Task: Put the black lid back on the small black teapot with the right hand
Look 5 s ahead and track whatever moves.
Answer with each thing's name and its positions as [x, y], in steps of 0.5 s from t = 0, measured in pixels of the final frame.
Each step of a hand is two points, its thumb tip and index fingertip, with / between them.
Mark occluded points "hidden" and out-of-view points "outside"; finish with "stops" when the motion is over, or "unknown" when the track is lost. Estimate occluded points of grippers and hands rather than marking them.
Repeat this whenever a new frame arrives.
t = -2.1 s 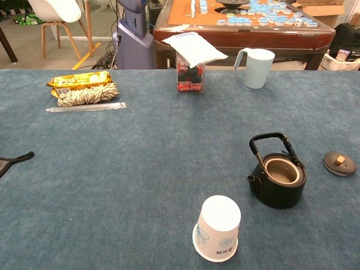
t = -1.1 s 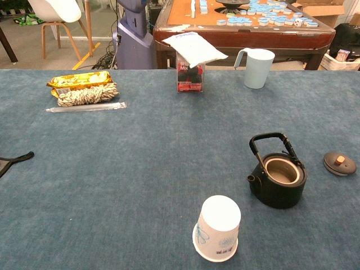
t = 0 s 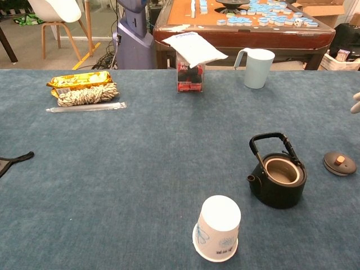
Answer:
right robot hand: [359, 143]/[352, 111] [359, 159]/[343, 126] [359, 170]/[337, 138] [359, 177]/[332, 146] [355, 179]/[328, 147] [349, 180]/[325, 150] [347, 180]/[326, 154] [347, 180]/[328, 156] [347, 180]/[329, 157] [345, 176]/[328, 153] [344, 170]/[325, 146]

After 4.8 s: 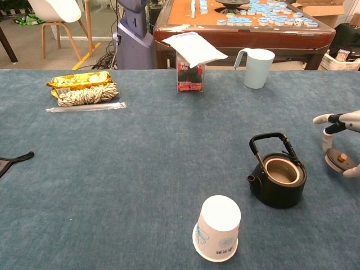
black teapot lid with wooden knob: [341, 161] [339, 152] [328, 152] [315, 154] [298, 158] [286, 165] [282, 168] stops
right robot hand: [344, 174]/[327, 151] [344, 165]/[323, 141] [335, 166]/[312, 141] [322, 169]/[298, 143] [304, 173]/[282, 147] [299, 176]/[272, 146] [302, 176]/[268, 140] [311, 174]/[276, 139] [321, 183]/[284, 149] [319, 195]/[282, 161] [311, 196]/[276, 162]

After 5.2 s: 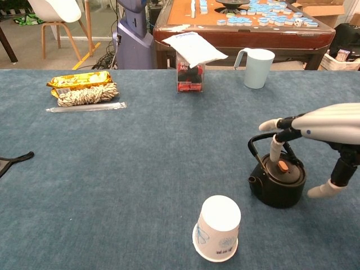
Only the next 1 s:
right robot hand: [309, 194]/[274, 160] [330, 158]/[295, 122] outside

